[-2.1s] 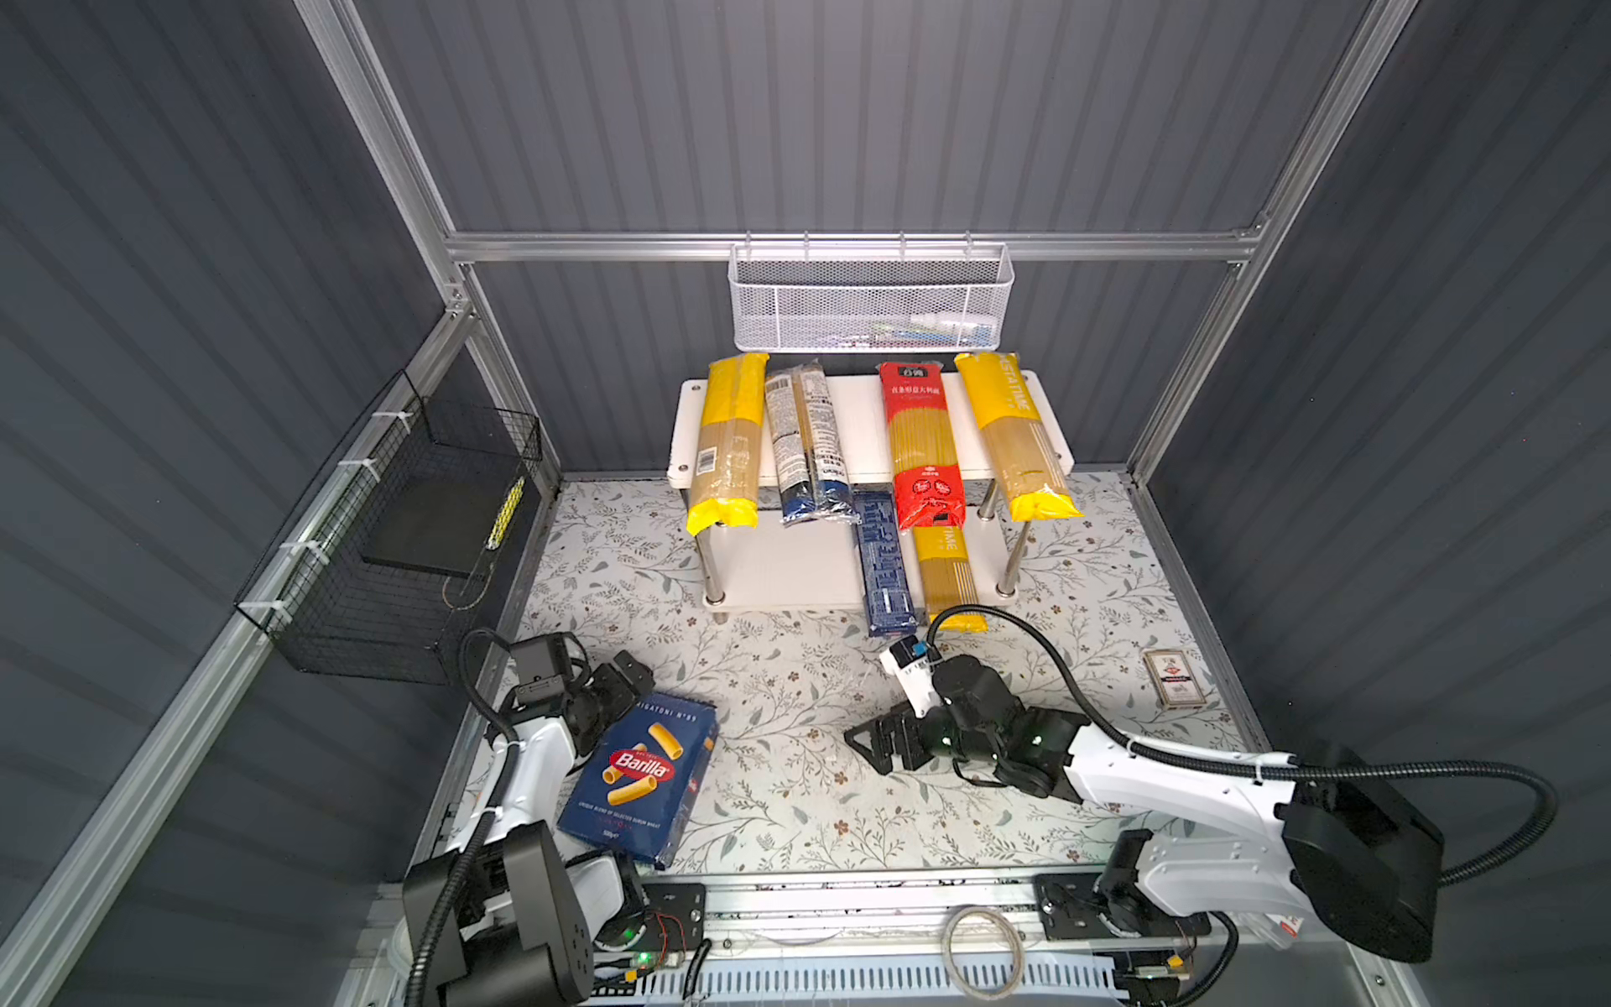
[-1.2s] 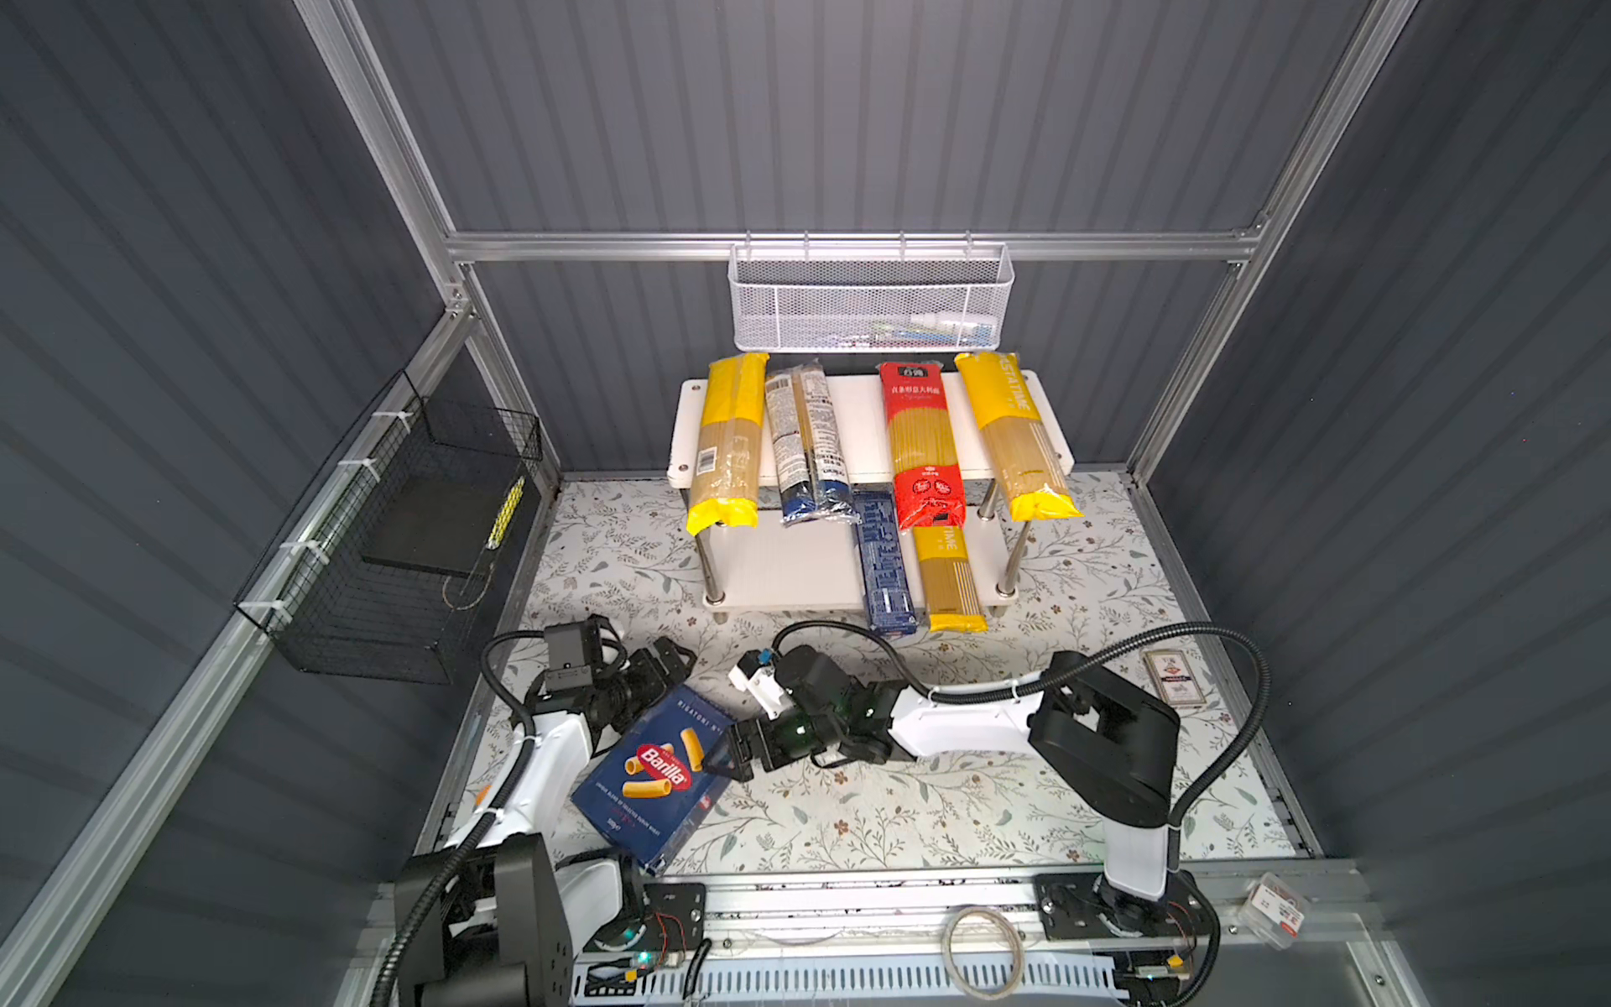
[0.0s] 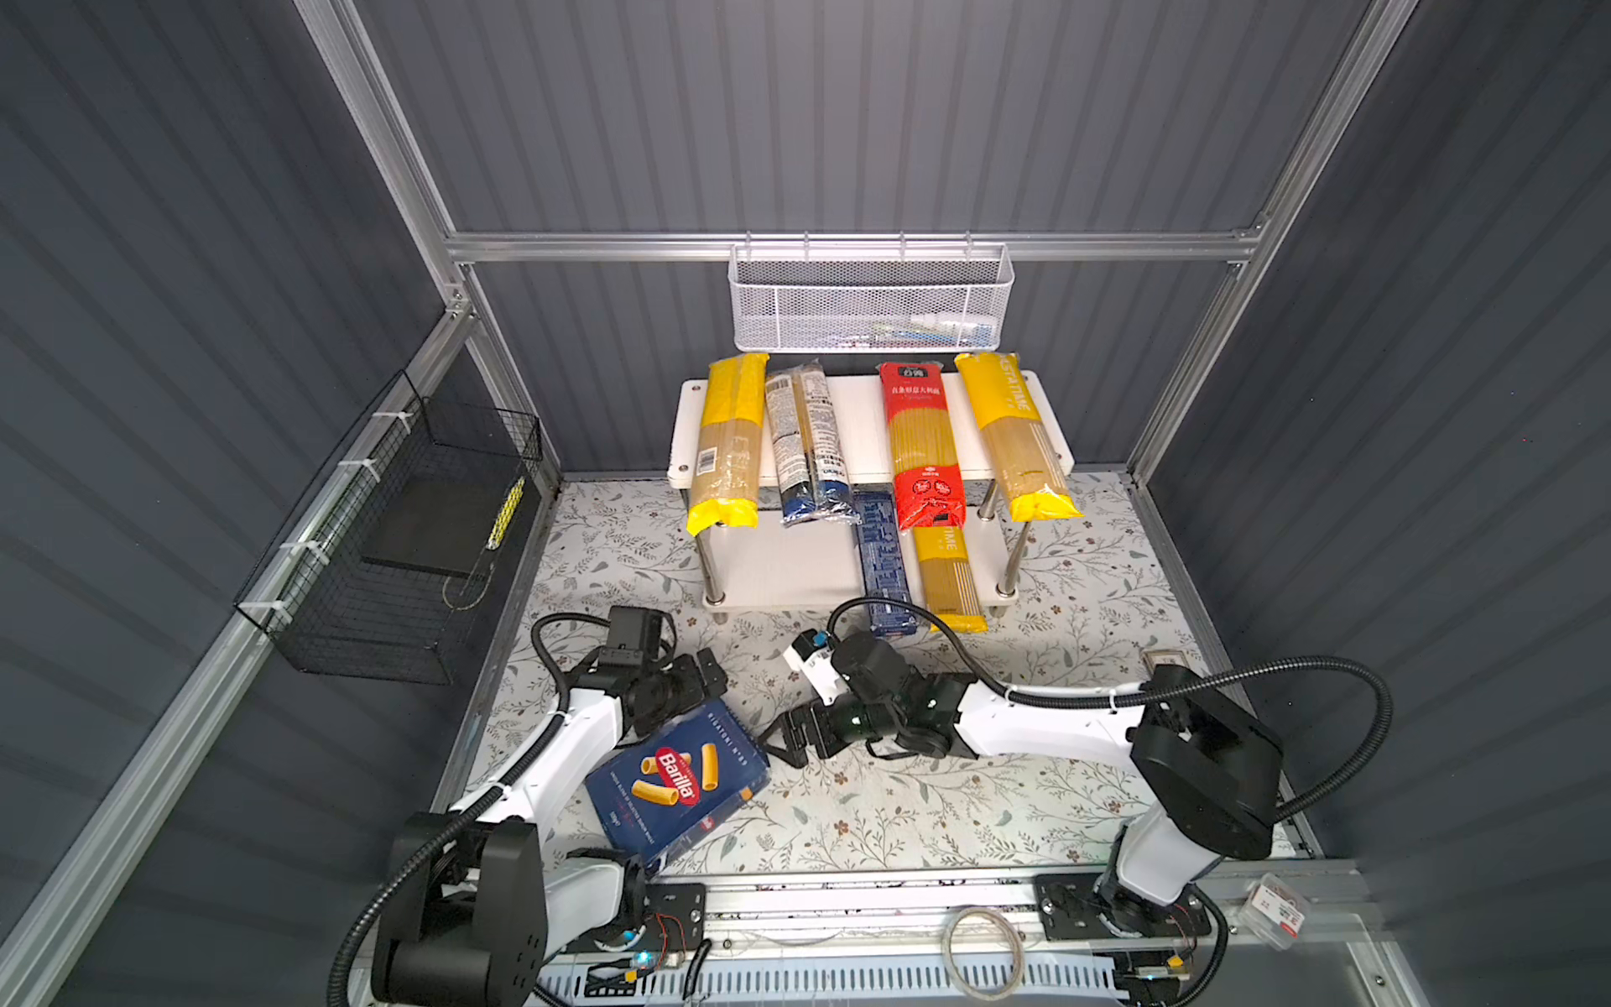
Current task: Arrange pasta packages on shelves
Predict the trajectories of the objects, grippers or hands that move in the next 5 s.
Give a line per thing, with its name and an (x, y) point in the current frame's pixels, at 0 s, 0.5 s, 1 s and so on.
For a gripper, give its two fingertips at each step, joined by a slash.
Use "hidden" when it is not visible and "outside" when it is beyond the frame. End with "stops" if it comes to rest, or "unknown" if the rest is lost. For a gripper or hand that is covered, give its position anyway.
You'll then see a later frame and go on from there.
blue Barilla pasta box: (677, 783) (687, 785) (687, 785) (704, 778) (738, 766) (750, 763) (753, 762) (760, 757) (765, 745) (771, 730) (777, 728)
left gripper: (707, 650)/(728, 687) (775, 622)/(790, 662) (647, 642)/(672, 680) (650, 652)/(675, 691) (659, 664)/(685, 701) (673, 685)/(699, 722) (688, 700)/(716, 734) (701, 704)/(729, 733) (711, 692)/(737, 722) (719, 675)/(741, 708) (725, 689)/(746, 723)
right gripper: (760, 738)/(801, 768) (773, 748)/(815, 773) (740, 735)/(765, 768) (758, 718)/(781, 754) (799, 712)/(819, 751) (813, 730)/(835, 769) (805, 733)/(828, 772) (803, 737)/(825, 774) (807, 729)/(829, 767) (813, 717)/(833, 755) (826, 716)/(843, 754)

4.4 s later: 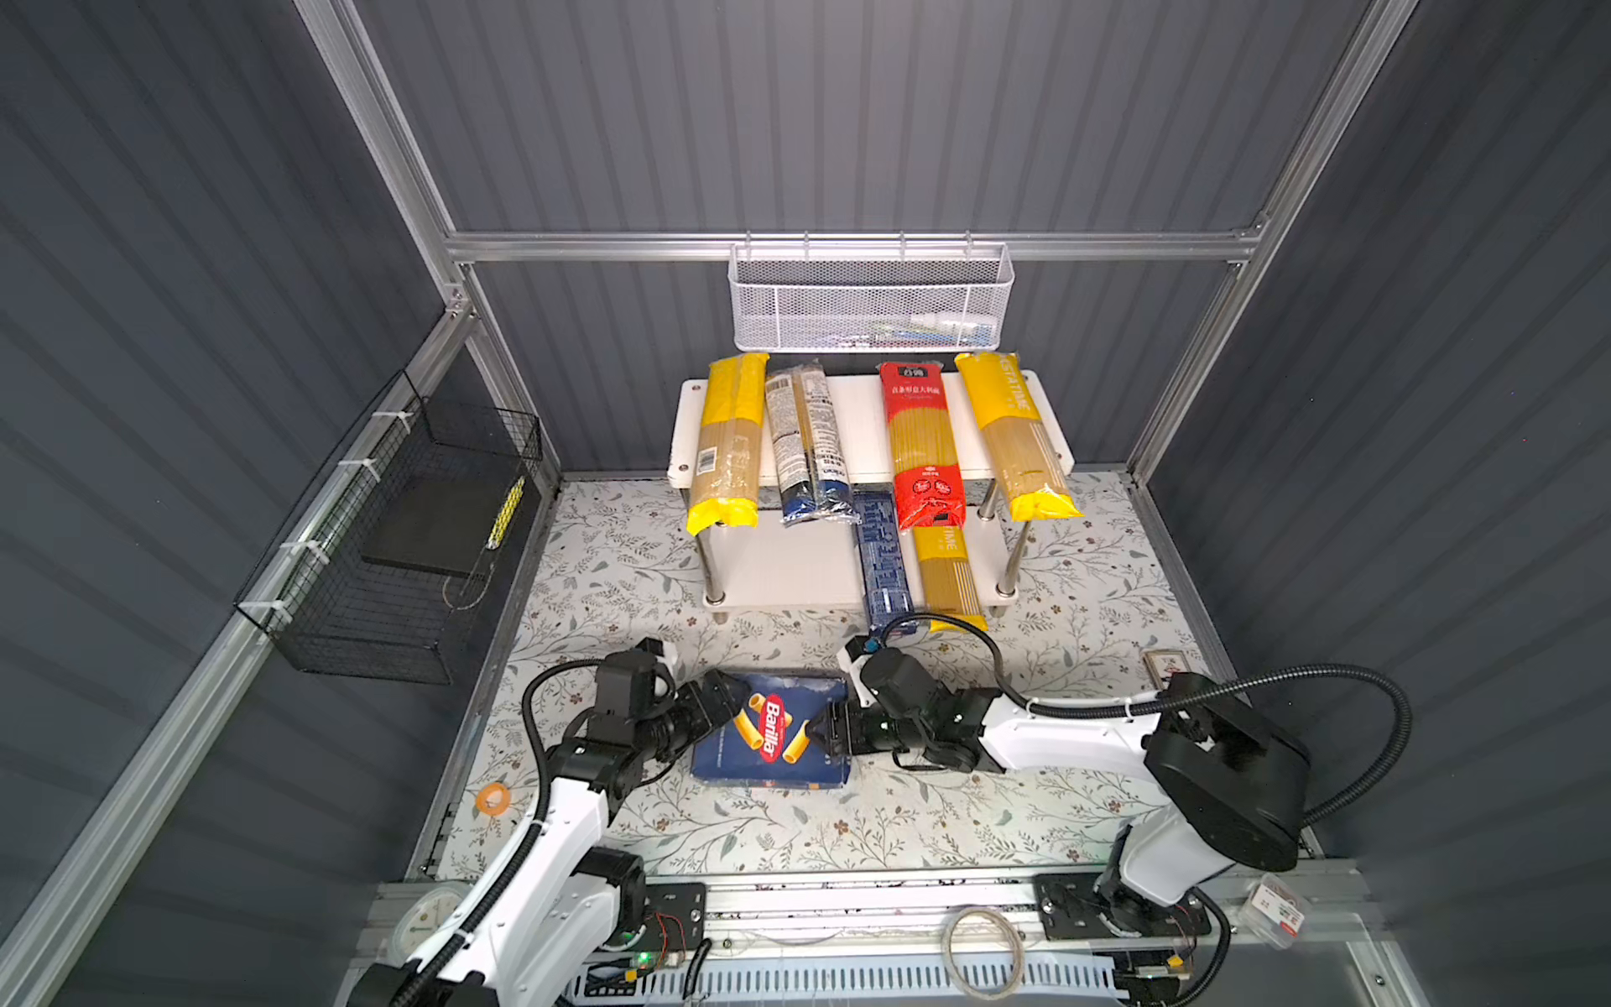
blue Barilla pasta box: (770, 730) (776, 728) (782, 726) (785, 725) (785, 718) (787, 702) (790, 675) (796, 646) (801, 617) (805, 594) (802, 592)
left gripper: (717, 672)/(740, 705) (723, 686)/(745, 720) (729, 700)/(750, 735) (745, 702)/(765, 735) (738, 702)/(757, 739) (733, 690)/(750, 728) (735, 665)/(750, 702) (748, 635)/(759, 671) (760, 605)/(768, 639) (770, 581)/(775, 614) (767, 578)/(772, 612)
right gripper: (810, 717)/(831, 755) (823, 716)/(841, 754) (836, 716)/(850, 753) (836, 720)/(848, 758) (834, 713)/(847, 751) (844, 696)/(852, 734) (851, 672)/(856, 710) (852, 646)/(854, 683) (853, 620)/(852, 656) (853, 597)/(850, 633) (851, 588)/(846, 624)

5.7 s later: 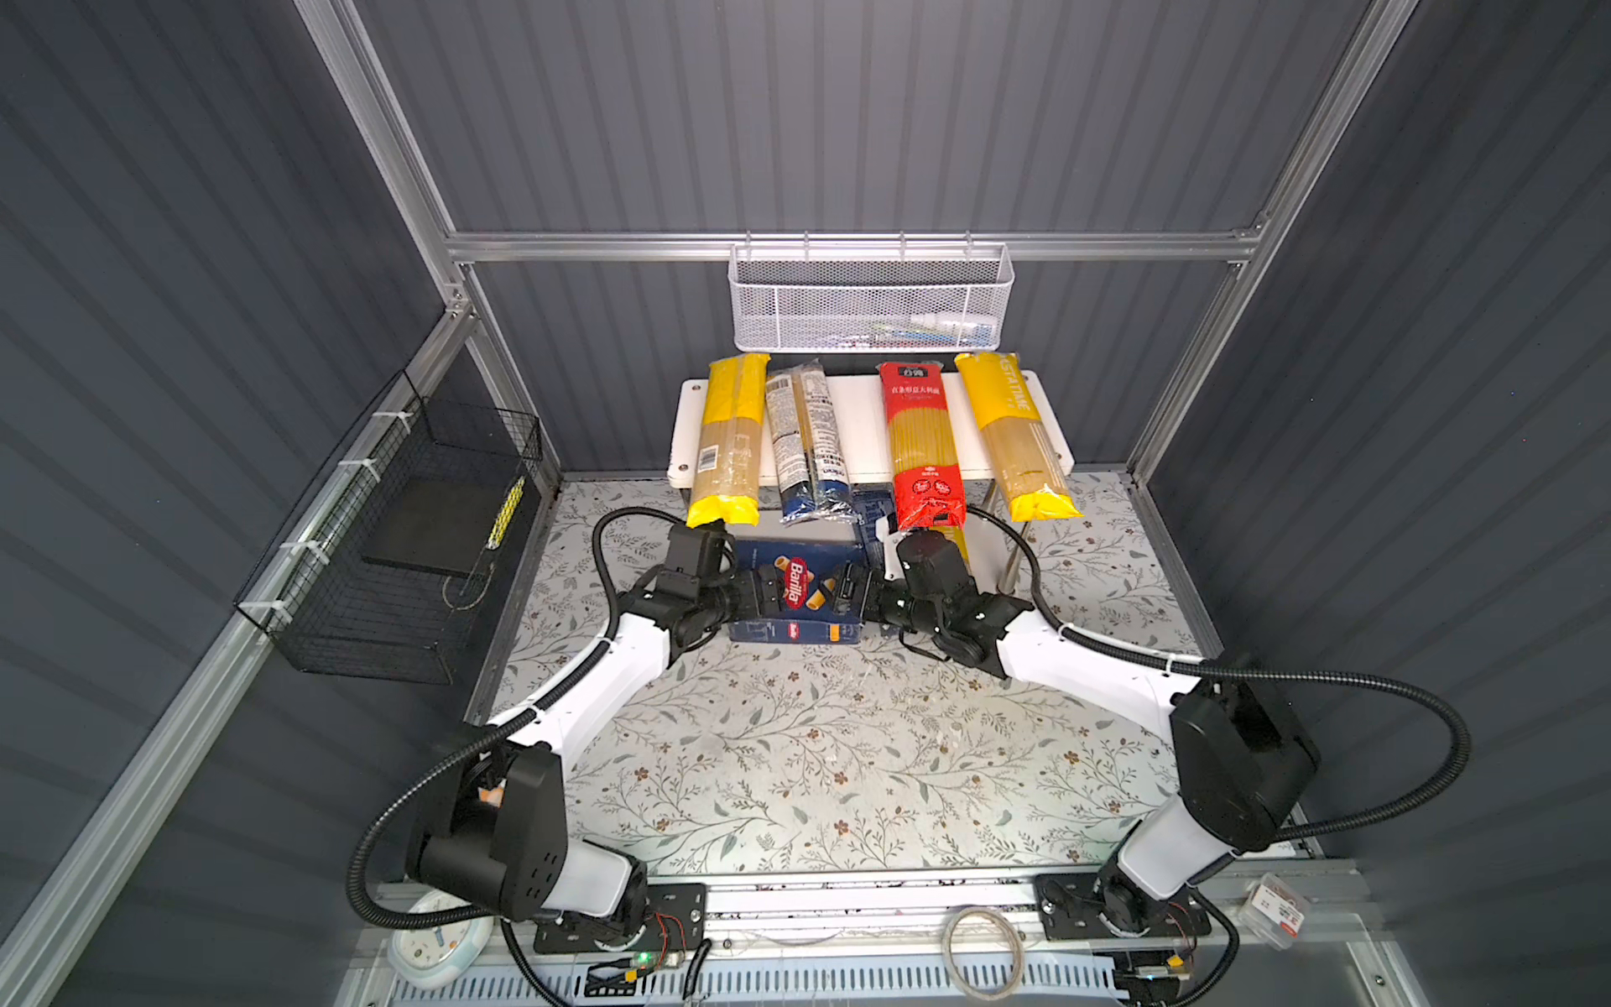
blue Barilla pasta box: (798, 589) (793, 639) (793, 660) (793, 660) (798, 655) (802, 650) stops
left gripper: (763, 574)/(768, 609) (768, 569)/(775, 612) (750, 624)/(755, 667) (765, 624)/(773, 665) (773, 621)/(773, 663) (779, 619)/(774, 661) (781, 622)/(774, 663) (773, 638)/(767, 678) (770, 661)/(762, 706) (777, 668)/(768, 714) (784, 660)/(773, 705)
right gripper: (848, 574)/(841, 612) (841, 589)/(838, 627) (856, 647)/(856, 690) (833, 652)/(843, 692) (833, 641)/(840, 680) (834, 632)/(840, 670) (834, 631)/(844, 671) (828, 655)/(848, 696) (830, 674)/(852, 714) (826, 670)/(846, 710) (825, 661)/(840, 704)

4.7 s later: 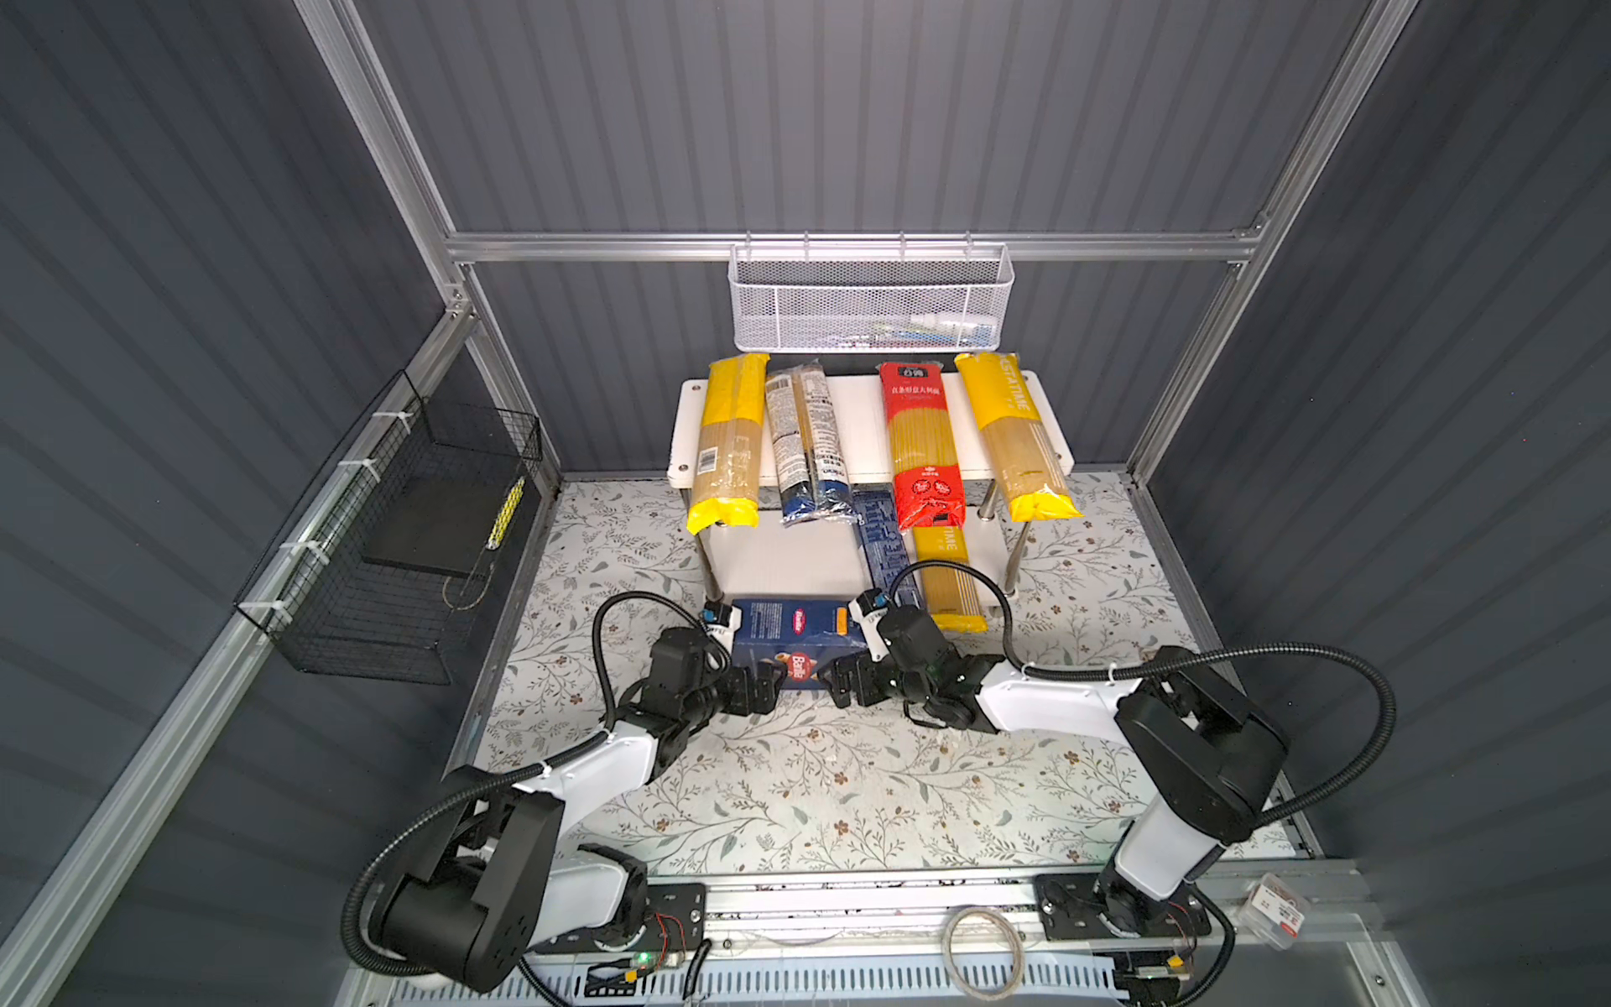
blue Barilla pasta box: (798, 642) (798, 634) (798, 611) (798, 587) (800, 569) stops
left gripper: (783, 665)/(773, 710) (785, 657)/(773, 702) (790, 634)/(777, 675) (790, 609)/(780, 650) (790, 592)/(782, 630) (790, 575)/(785, 615) (790, 569)/(785, 609) (786, 566)/(783, 606) (790, 563)/(785, 601) (786, 562)/(783, 600) (773, 563)/(773, 603)
right gripper: (823, 667)/(843, 707) (826, 657)/(838, 702) (819, 634)/(832, 677) (816, 611)/(827, 654) (815, 595)/(824, 635) (813, 581)/(819, 623) (814, 577)/(822, 617) (823, 577)/(827, 617) (822, 565)/(824, 606) (827, 565)/(830, 605) (836, 582)/(836, 622)

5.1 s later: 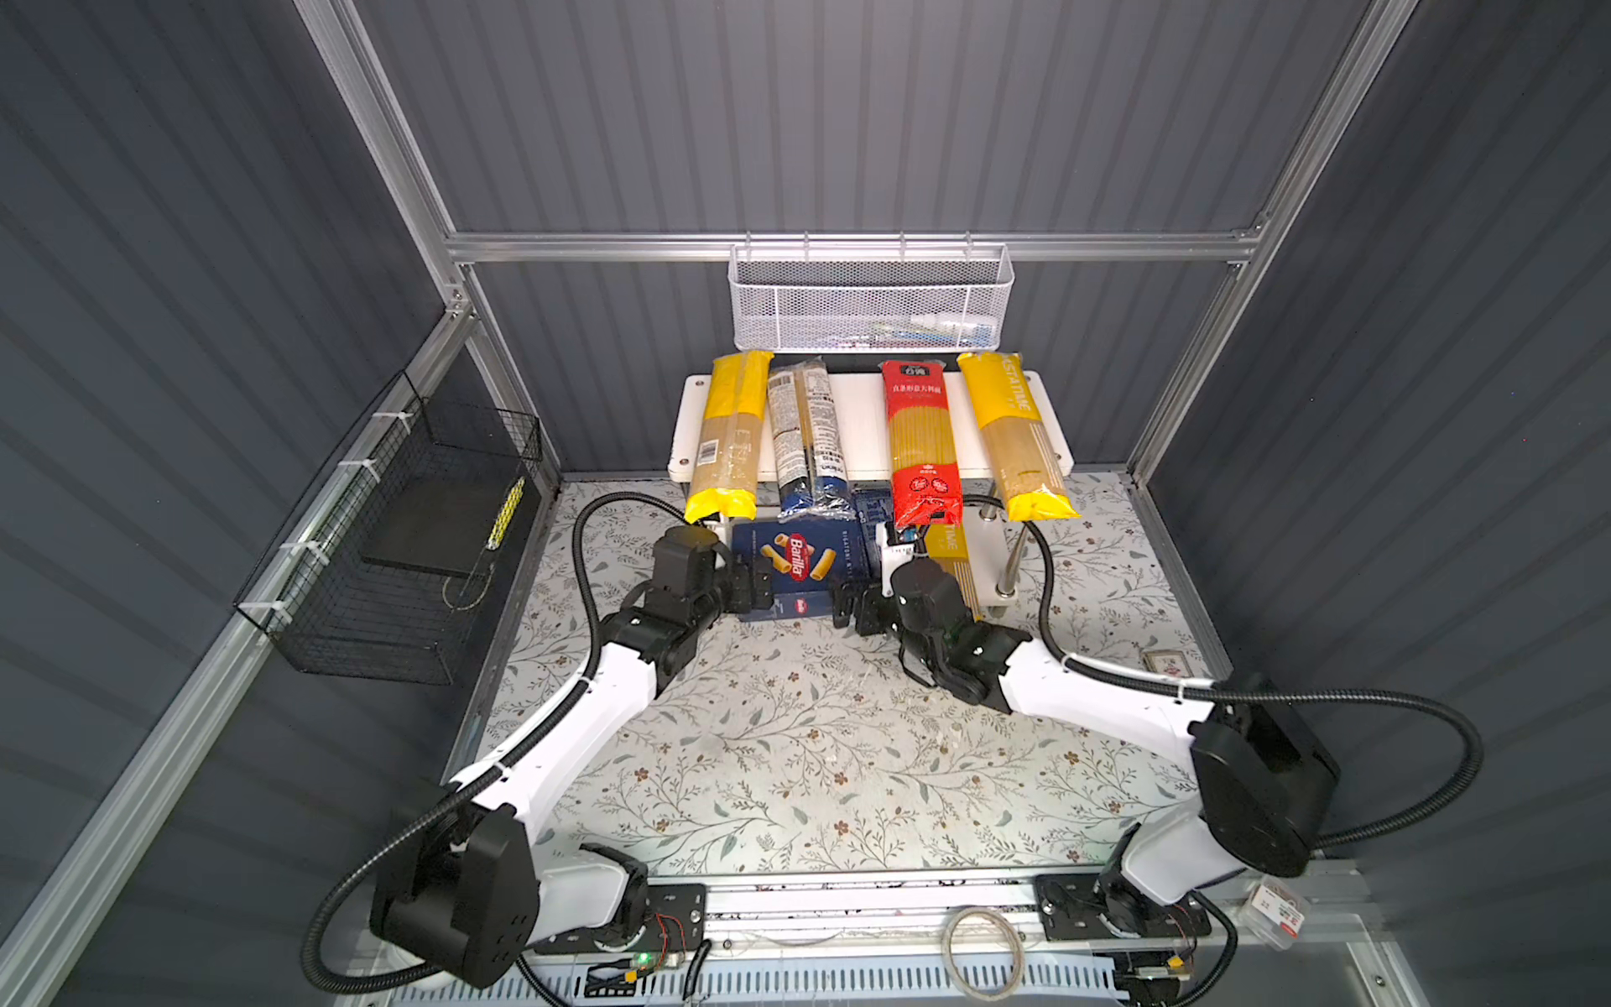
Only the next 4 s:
left gripper: (770, 564)/(770, 604) (745, 613)/(750, 659) (710, 633)/(721, 682) (688, 629)/(703, 676) (689, 620)/(704, 668) (681, 602)/(693, 648) (700, 609)/(702, 655) stops
right gripper: (838, 587)/(838, 627) (784, 657)/(806, 704) (753, 648)/(773, 691) (744, 627)/(764, 669) (757, 620)/(777, 661) (899, 661)/(919, 716) (1074, 645)/(1056, 691) (1061, 622)/(1047, 667) (1047, 599)/(1037, 644)

